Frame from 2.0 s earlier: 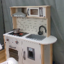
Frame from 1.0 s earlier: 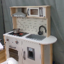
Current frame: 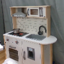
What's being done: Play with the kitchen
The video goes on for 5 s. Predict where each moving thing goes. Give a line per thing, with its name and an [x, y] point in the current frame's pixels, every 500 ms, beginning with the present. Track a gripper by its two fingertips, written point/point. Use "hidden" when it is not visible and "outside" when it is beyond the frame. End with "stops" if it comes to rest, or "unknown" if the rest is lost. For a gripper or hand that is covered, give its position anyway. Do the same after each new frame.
white robot gripper: [1, 42]/[5, 46] [3, 43]/[7, 46] [5, 43]/[9, 46] [7, 43]/[11, 45] [8, 43]/[12, 45] [10, 42]/[13, 44] [11, 42]/[13, 43] [12, 42]/[15, 42] [13, 41]/[17, 43] [14, 42]/[19, 43] [15, 41]/[19, 42]

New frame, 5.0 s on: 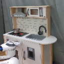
white robot gripper: [15, 41]/[19, 42] [15, 41]/[19, 42] [16, 41]/[18, 42] [16, 41]/[18, 42] [16, 40]/[18, 43] [16, 40]/[18, 43] [16, 40]/[18, 43] [17, 40]/[18, 43] [17, 40]/[17, 44] [16, 40]/[17, 44] [14, 39]/[15, 45]

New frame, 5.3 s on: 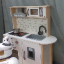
white oven door with window: [14, 55] [14, 55] [14, 55] [14, 55] [14, 55] [14, 55] [14, 55] [13, 55] [12, 56] [11, 56] [10, 56]
white robot gripper: [12, 39]/[13, 45] [10, 39]/[11, 46] [8, 40]/[9, 46] [7, 41]/[8, 47] [8, 43]/[9, 49] [13, 45]/[13, 52] [15, 45]/[14, 52] [13, 47]/[13, 51] [12, 48]/[12, 50] [10, 49]/[10, 50] [9, 49]/[9, 50]

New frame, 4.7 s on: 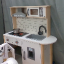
white oven door with window: [10, 56] [10, 57] [8, 57] [7, 57] [6, 57] [5, 56] [5, 56] [5, 56] stops
white robot gripper: [10, 49]/[10, 50] [9, 49]/[8, 51] [7, 50]/[7, 51] [6, 50]/[6, 51] [4, 50]/[4, 51] [3, 49]/[3, 51] [3, 49]/[3, 50] outside outside outside outside

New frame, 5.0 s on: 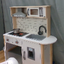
white robot gripper: outside outside outside outside [4, 34]/[4, 41] [5, 34]/[5, 40] [7, 35]/[7, 40] [9, 36]/[8, 41] [10, 39]/[9, 44] [11, 42]/[10, 46] [12, 44]/[11, 48]

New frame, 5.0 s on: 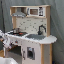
white robot gripper: [12, 44]/[11, 48] [13, 46]/[13, 50] [13, 47]/[14, 52] [13, 48]/[14, 53] [13, 48]/[14, 53] [13, 48]/[14, 53] [13, 48]/[14, 53] [11, 49]/[12, 54] [6, 49]/[7, 55] [3, 49]/[4, 55] outside

